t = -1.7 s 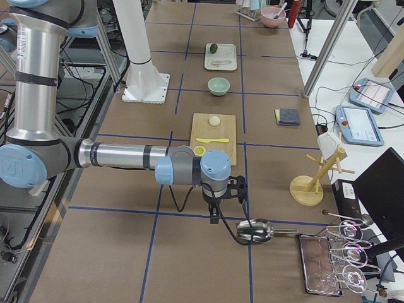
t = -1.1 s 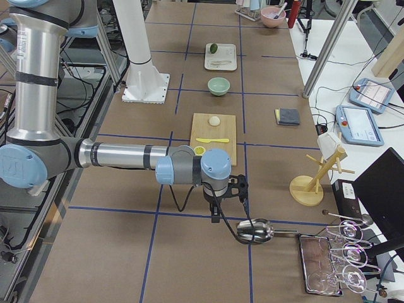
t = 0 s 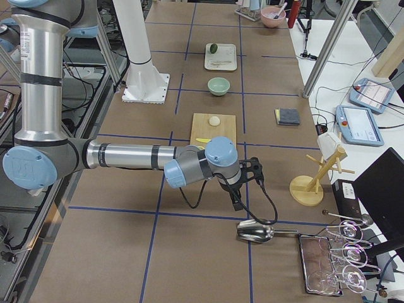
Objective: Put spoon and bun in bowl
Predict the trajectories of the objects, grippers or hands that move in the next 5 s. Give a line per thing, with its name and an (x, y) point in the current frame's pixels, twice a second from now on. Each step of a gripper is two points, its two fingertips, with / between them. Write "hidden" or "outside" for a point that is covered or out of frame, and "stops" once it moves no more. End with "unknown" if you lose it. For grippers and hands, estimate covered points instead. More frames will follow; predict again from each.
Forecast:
white spoon: (220, 62) (220, 62) (220, 62) (220, 62) (220, 62) (220, 62) (220, 62) (220, 61) (220, 70) (220, 76) (220, 77)
left gripper (far arm): outside outside (235, 39)/(235, 38) (231, 51)/(231, 50) (228, 60)/(228, 58) (226, 63)/(226, 61) (227, 63)/(227, 61) (227, 62)/(227, 60) (226, 70)/(226, 68) (226, 76)/(226, 74) (226, 77)/(226, 76)
right gripper (near arm): (239, 210)/(239, 206) (236, 214)/(236, 210) (234, 218)/(234, 214) (232, 220)/(233, 215) (232, 221)/(232, 216) (232, 221)/(232, 216) (231, 221)/(232, 217) (230, 221)/(231, 217) (227, 223)/(228, 219) (225, 224)/(226, 220) (224, 224)/(225, 220)

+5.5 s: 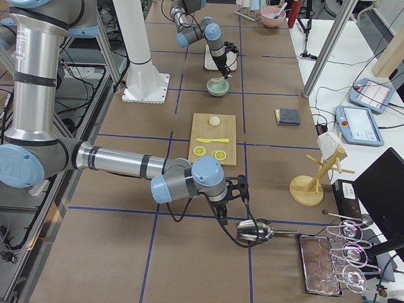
left gripper (far arm): (226, 79)/(226, 77) (226, 79)/(226, 77) (226, 80)/(226, 78) (228, 74)/(228, 71) (231, 60)/(231, 58) (238, 39)/(238, 38) (248, 13)/(248, 12) outside outside outside outside
right gripper (near arm): (223, 225)/(224, 220) (223, 225)/(224, 221) (223, 225)/(224, 221) (227, 222)/(228, 218) (234, 216)/(235, 212) (244, 195)/(245, 191) (253, 161)/(257, 159) (243, 149)/(246, 146) (233, 136)/(235, 134) (222, 124)/(224, 121) (218, 123)/(220, 121)

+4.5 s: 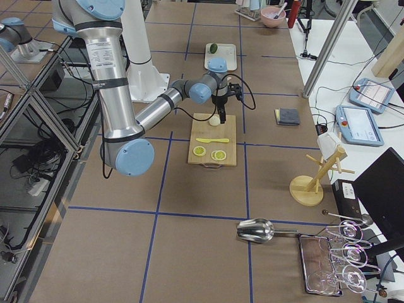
round white bun: (215, 121) (215, 121) (215, 120) (216, 116) (218, 111) (218, 105) (217, 99) (217, 92) hidden hidden hidden
right gripper (near arm): (222, 124)/(224, 121) (218, 123)/(220, 121) (213, 123)/(216, 120) (215, 118)/(217, 115) (216, 112)/(219, 110) (216, 105)/(218, 103) (215, 97)/(217, 95) (214, 90)/(216, 88) (225, 98)/(228, 96) (242, 114)/(246, 111) (254, 133)/(258, 129)

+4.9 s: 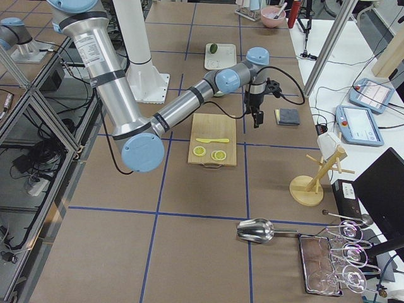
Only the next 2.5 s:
right gripper (near arm): (256, 128)/(261, 124) (239, 161)/(242, 157) (221, 194)/(223, 190) (212, 212)/(213, 208) stops

